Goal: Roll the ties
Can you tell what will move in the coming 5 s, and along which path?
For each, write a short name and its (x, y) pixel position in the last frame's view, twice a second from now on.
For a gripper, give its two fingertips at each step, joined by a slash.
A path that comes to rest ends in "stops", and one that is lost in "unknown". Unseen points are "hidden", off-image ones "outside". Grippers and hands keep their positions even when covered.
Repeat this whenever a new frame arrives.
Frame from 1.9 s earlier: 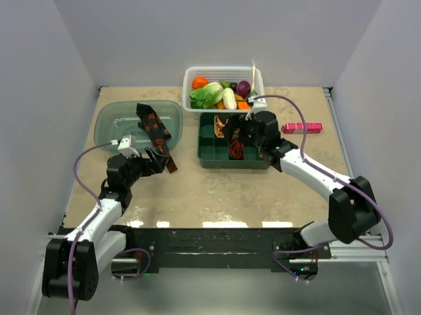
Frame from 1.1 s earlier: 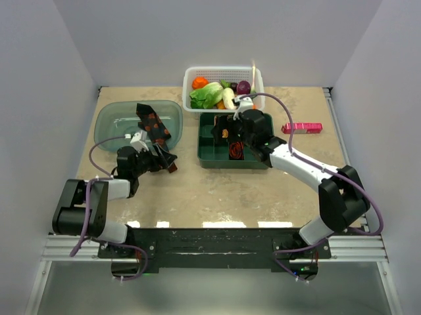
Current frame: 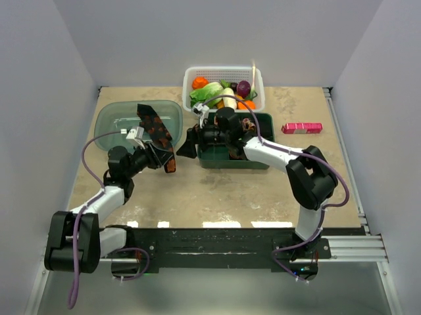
dark tie with orange flowers: (158, 133) (159, 133) (159, 132) (158, 130) (161, 127) (163, 125) (165, 125) (165, 125) (164, 126) (160, 114) (154, 122)
robot's left gripper: (169, 152)/(173, 152) (172, 155)/(175, 155) (174, 151)/(176, 152) (172, 147)/(175, 149) (156, 127)/(169, 130) (159, 123)/(170, 126) (176, 123)/(182, 125) (184, 114)/(187, 116) (186, 115)/(186, 115) (164, 74)/(164, 75) (149, 83)/(149, 83)
robot's right gripper: (177, 153)/(187, 142) (174, 159)/(179, 149) (171, 164)/(173, 156) (167, 163)/(166, 162) (166, 144)/(166, 144) (185, 107)/(186, 107) (184, 110)/(184, 110) (183, 111)/(183, 111) (182, 110)/(183, 110) (186, 122)/(196, 124) (182, 131)/(192, 137)

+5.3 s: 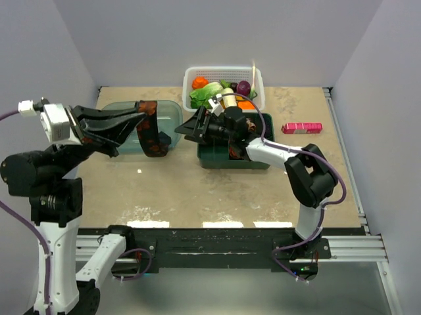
dark tie with orange flowers: (151, 133) (152, 142) (152, 148) (152, 155) (158, 159) (202, 141) (239, 164) (243, 186) (240, 186) stops
robot's left gripper: (145, 109)/(145, 109) (142, 131)/(142, 132) (141, 144)/(141, 144) (138, 162)/(138, 162) (138, 169)/(138, 169) (158, 134)/(158, 134) (191, 134)/(191, 134) (199, 154)/(200, 154) (194, 157)/(194, 157) (179, 160)/(179, 160) (174, 166)/(174, 166)
robot's right gripper: (175, 131)/(184, 137) (166, 147)/(177, 155) (161, 146)/(172, 156) (158, 150)/(162, 155) (165, 147)/(165, 147) (211, 102)/(211, 102) (266, 121)/(266, 121) (279, 156)/(279, 156) (279, 155)/(279, 155) (275, 155)/(275, 155) (272, 155)/(287, 162)

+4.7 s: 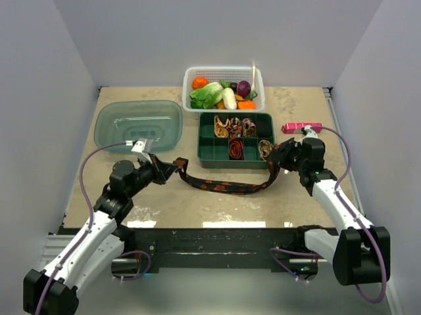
dark tie with orange flowers: (233, 186) (240, 183) (251, 182) (253, 182) (253, 181) (253, 181) (253, 183) (255, 187) stops
robot's left gripper: (177, 165)/(177, 165) (174, 167)/(174, 167) (173, 170)/(173, 170) (175, 166)/(175, 166) (173, 165)/(173, 165) (173, 168)/(173, 168) (172, 168)/(172, 169) (169, 175)/(170, 176) (156, 187)/(164, 187) (150, 171)/(166, 171) (149, 178)/(165, 173)
robot's right gripper: (274, 157)/(276, 157) (277, 150)/(295, 159) (285, 145)/(305, 155) (252, 152)/(273, 153) (221, 166)/(222, 166) (212, 176)/(212, 176) (214, 180)/(214, 180) (228, 187)/(228, 187) (236, 186)/(236, 186) (217, 178)/(218, 178) (184, 179)/(184, 179)

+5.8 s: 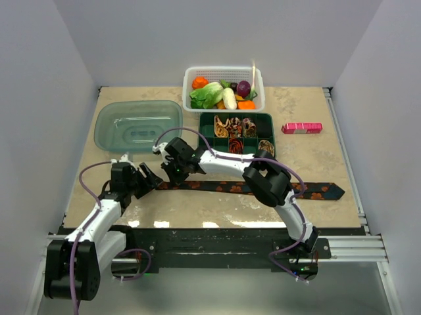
robot's left gripper: (151, 187)/(162, 180) (150, 187)/(159, 180) (151, 189)/(159, 183) (150, 189)/(158, 182) (150, 188)/(158, 182) (150, 187)/(158, 181) (152, 186)/(158, 181) (154, 188)/(159, 184) (156, 185)/(157, 185) (155, 182)/(155, 182) (153, 179)/(154, 179)
robot's right gripper: (172, 184)/(172, 184) (171, 183)/(172, 183) (166, 186)/(176, 175) (170, 187)/(179, 172) (173, 193)/(180, 181) (175, 191)/(179, 182) (170, 191)/(179, 177) (166, 185)/(170, 178) (165, 184)/(166, 184) (165, 184)/(165, 184) (165, 180)/(165, 180)

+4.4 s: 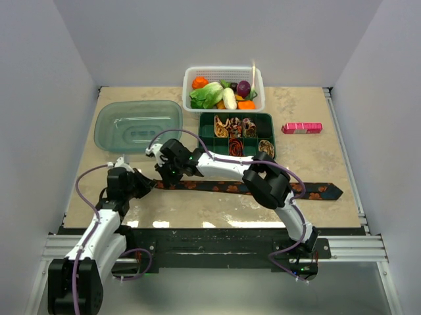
dark tie with orange flowers: (255, 188) (252, 188) (249, 188) (247, 188) (243, 188) stops
robot's left gripper: (155, 183)/(155, 182) (154, 180)/(154, 179) (152, 178)/(153, 178) (153, 176)/(154, 176) (155, 176)/(156, 176) (156, 177)/(157, 177) (156, 177)/(157, 176) (163, 179)/(164, 179) (164, 181)/(170, 179) (168, 182)/(168, 182) (162, 175)/(166, 173)
robot's right gripper: (165, 184)/(165, 184) (165, 180)/(165, 180) (163, 180)/(163, 180) (160, 181)/(160, 181) (157, 184)/(157, 184) (159, 182)/(159, 182) (164, 178)/(164, 178) (172, 172)/(172, 172) (174, 173)/(174, 173) (172, 172)/(172, 172) (170, 175)/(170, 175)

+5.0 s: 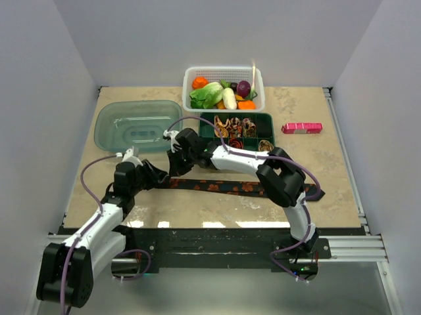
dark tie with orange flowers: (243, 188) (243, 188) (242, 188) (242, 188) (240, 187) (237, 186) (233, 185) stops
robot's left gripper: (162, 175)/(166, 173) (150, 179)/(158, 174) (151, 184)/(160, 178) (156, 182)/(161, 178) (158, 179)/(159, 179) (154, 176)/(154, 176) (149, 173)/(149, 173) (151, 169)/(152, 169) (153, 170)/(153, 170) stops
robot's right gripper: (170, 175)/(170, 175) (170, 183)/(170, 183) (170, 183)/(170, 183) (171, 181)/(171, 181) (170, 181)/(170, 181) (170, 174)/(170, 174) (165, 172)/(165, 172) (161, 176)/(161, 176) (157, 175)/(157, 175) (156, 176)/(156, 176) (159, 174)/(159, 174)

